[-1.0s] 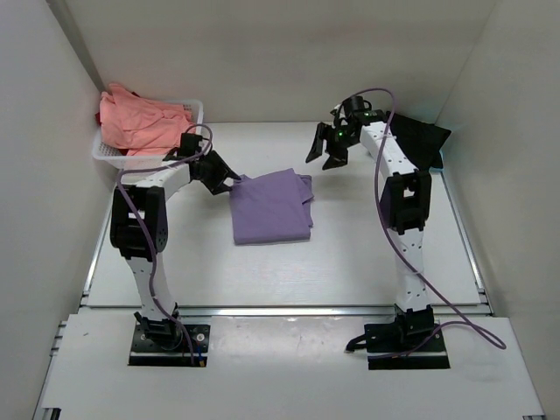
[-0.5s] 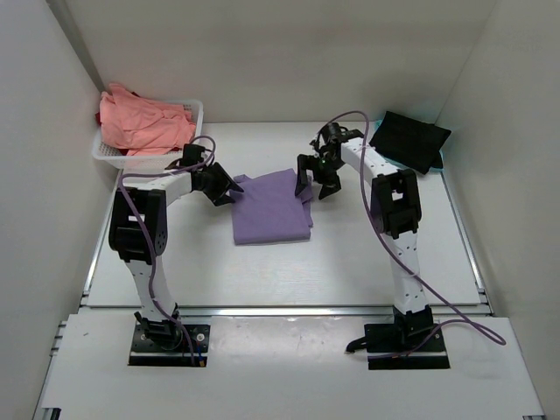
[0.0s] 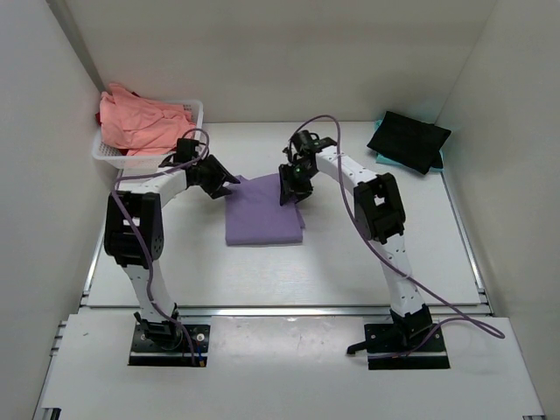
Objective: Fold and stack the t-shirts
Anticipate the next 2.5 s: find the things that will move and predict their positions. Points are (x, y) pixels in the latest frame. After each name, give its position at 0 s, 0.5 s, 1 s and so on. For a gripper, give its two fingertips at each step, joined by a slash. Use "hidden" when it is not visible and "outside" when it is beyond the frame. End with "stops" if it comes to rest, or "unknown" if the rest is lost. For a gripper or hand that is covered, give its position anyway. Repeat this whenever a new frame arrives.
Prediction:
folded purple t-shirt: (264, 211) (309, 184) (374, 149) (407, 139) (419, 139) (417, 140)
robot's left gripper: (231, 192)/(238, 182) (232, 200)/(239, 190) (240, 209)/(248, 200) (244, 207)/(252, 198) (243, 210)/(259, 194) (237, 203)/(255, 189)
robot's right gripper: (282, 204)/(292, 204) (328, 182)/(333, 182) (401, 118)/(406, 118) (442, 127)/(447, 128) (445, 114)/(475, 118) (390, 140)/(431, 139)

